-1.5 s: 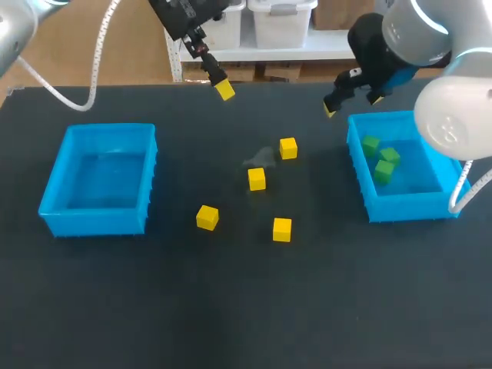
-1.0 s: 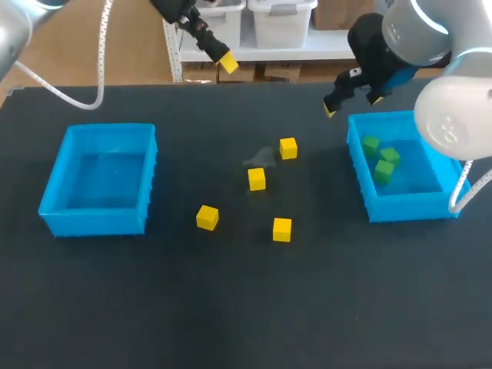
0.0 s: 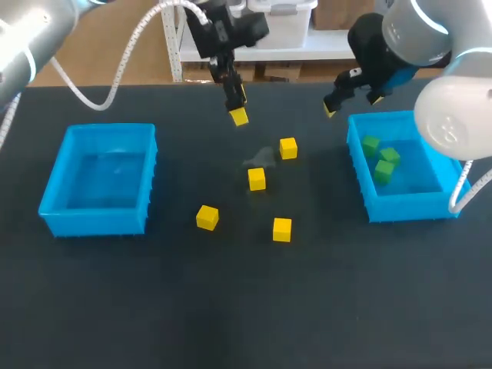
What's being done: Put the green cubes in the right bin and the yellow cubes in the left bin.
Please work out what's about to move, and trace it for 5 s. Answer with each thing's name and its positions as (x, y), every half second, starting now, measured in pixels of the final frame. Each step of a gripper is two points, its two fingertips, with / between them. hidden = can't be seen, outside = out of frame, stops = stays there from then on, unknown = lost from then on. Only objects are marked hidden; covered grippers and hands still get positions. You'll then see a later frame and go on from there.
robot's left gripper: (241, 103)/(242, 121) (246, 125)/(247, 144) (249, 142)/(256, 158) (241, 149)/(247, 163) (247, 143)/(257, 161) (247, 150)/(258, 169) (243, 158)/(257, 181) (243, 161)/(260, 188) (243, 172)/(263, 199) (236, 169)/(253, 196) (244, 166)/(263, 194)

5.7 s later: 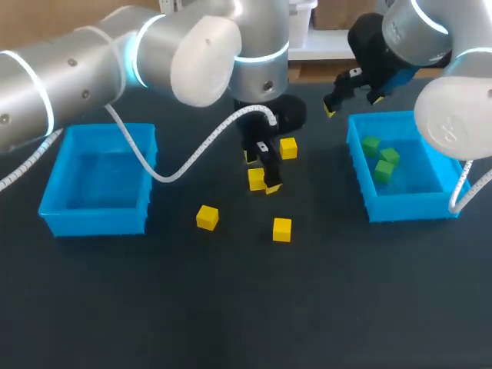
yellow cube: (257, 179) (258, 184) (259, 189) (229, 168) (199, 147) (167, 131) (130, 146) (116, 169) (114, 178) (113, 185) (113, 185)
robot's left gripper: (251, 162)/(269, 190) (252, 172)/(268, 194) (253, 180)/(259, 188) (235, 154)/(242, 162) (202, 123)/(211, 131) (157, 123)/(168, 129) (116, 141)/(129, 147) (104, 162)/(118, 167) (104, 141)/(141, 158) (143, 112)/(173, 134) (171, 116)/(194, 141)

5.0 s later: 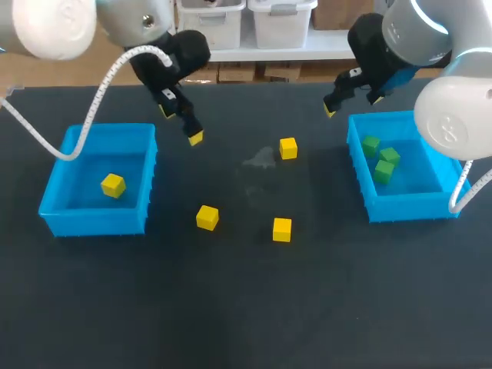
robot's left gripper: (171, 116)/(194, 141) (188, 140)/(208, 166) (197, 154)/(215, 181) (204, 150)/(212, 177) (208, 156)/(210, 181) (214, 167)/(213, 192) (214, 186)/(212, 215) (213, 199)/(210, 230) (216, 208)/(211, 239) (212, 216)/(210, 235) (211, 205)/(210, 216)

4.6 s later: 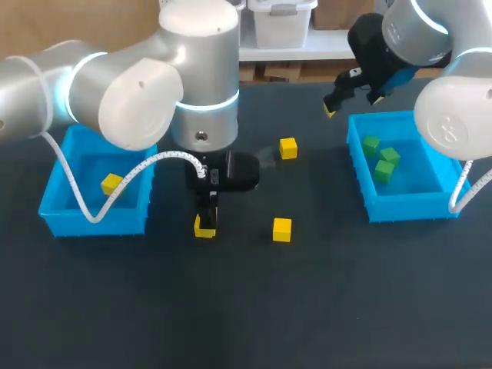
yellow cube: (204, 226) (201, 199) (179, 147) (132, 143) (107, 169) (98, 210) stops
robot's left gripper: (211, 219)/(209, 233) (212, 192)/(212, 203) (183, 140)/(186, 152) (134, 135)/(140, 145) (107, 161)/(114, 170) (103, 148)/(122, 173) (128, 109)/(144, 139) (170, 96)/(178, 127) (205, 95)/(213, 124) (233, 95)/(242, 122) (248, 103)/(255, 130)

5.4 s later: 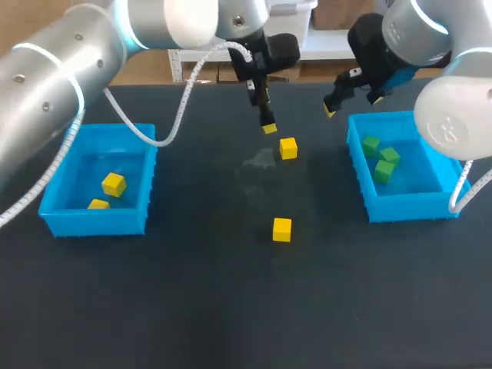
yellow cube: (288, 148) (288, 148) (288, 148) (288, 150) (288, 151) (268, 133) (238, 114) (197, 109) (157, 125) (127, 148) (97, 171)
robot's left gripper: (264, 104)/(270, 130) (278, 121)/(283, 146) (282, 132)/(288, 157) (284, 141)/(291, 166) (285, 144)/(288, 154) (274, 133)/(277, 141) (236, 106)/(240, 114) (193, 98)/(199, 106) (144, 116)/(152, 124) (99, 148)/(109, 155) (105, 134)/(129, 155)

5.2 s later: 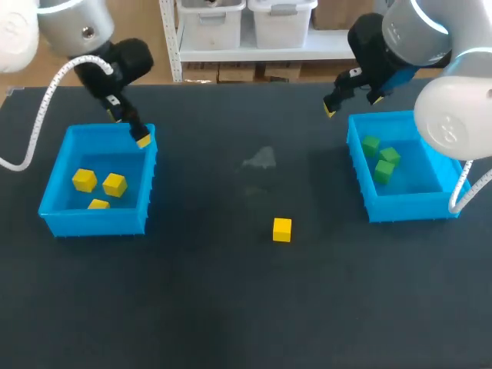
robot's left gripper: (120, 119)/(142, 143) (164, 106)/(178, 134) (205, 97)/(209, 125) (231, 106)/(227, 133) (249, 125)/(240, 149) (259, 143)/(246, 166) (261, 162)/(245, 183) (267, 165)/(256, 186) (260, 165)/(252, 184) (269, 164)/(260, 183) (267, 174)/(257, 196)

